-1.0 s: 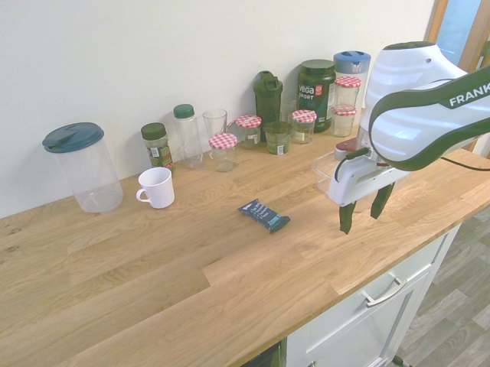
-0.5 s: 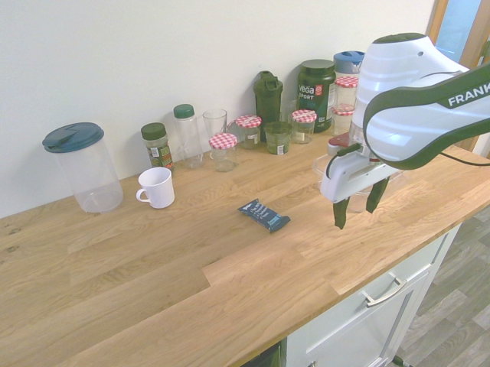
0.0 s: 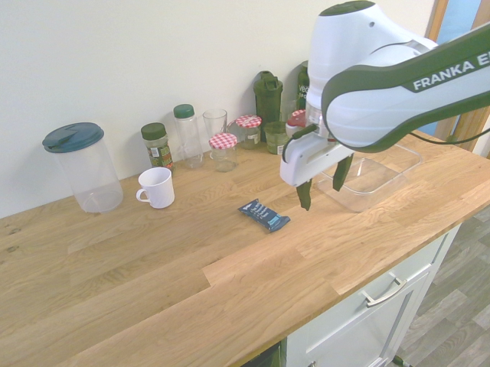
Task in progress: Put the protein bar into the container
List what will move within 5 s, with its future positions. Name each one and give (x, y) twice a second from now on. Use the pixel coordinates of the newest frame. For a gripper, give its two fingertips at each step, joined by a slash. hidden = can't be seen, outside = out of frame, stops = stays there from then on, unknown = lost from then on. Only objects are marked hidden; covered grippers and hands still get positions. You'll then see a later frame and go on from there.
blue protein bar: (264, 216) (264, 216) (264, 216) (264, 216) (264, 216) (264, 216) (266, 214) (281, 184) (343, 152) (361, 155) (358, 171)
robot gripper: (307, 209)/(336, 190) (276, 209)/(303, 189) (253, 218)/(279, 197) (251, 224)/(277, 204) (250, 225)/(276, 206) (254, 223)/(272, 209) (258, 220)/(270, 210) (273, 187)/(285, 177) (334, 154)/(346, 146) (352, 157)/(363, 149) (349, 173)/(361, 165)

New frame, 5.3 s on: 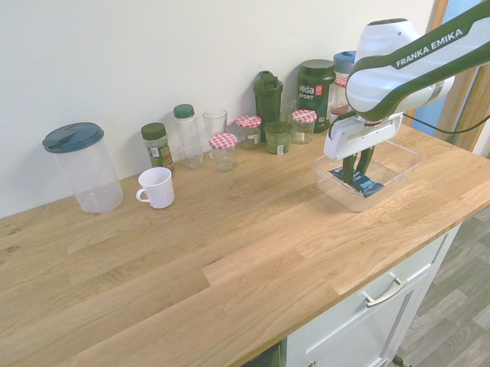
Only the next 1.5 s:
blue protein bar: (357, 182) (354, 186) (352, 189) (349, 193)

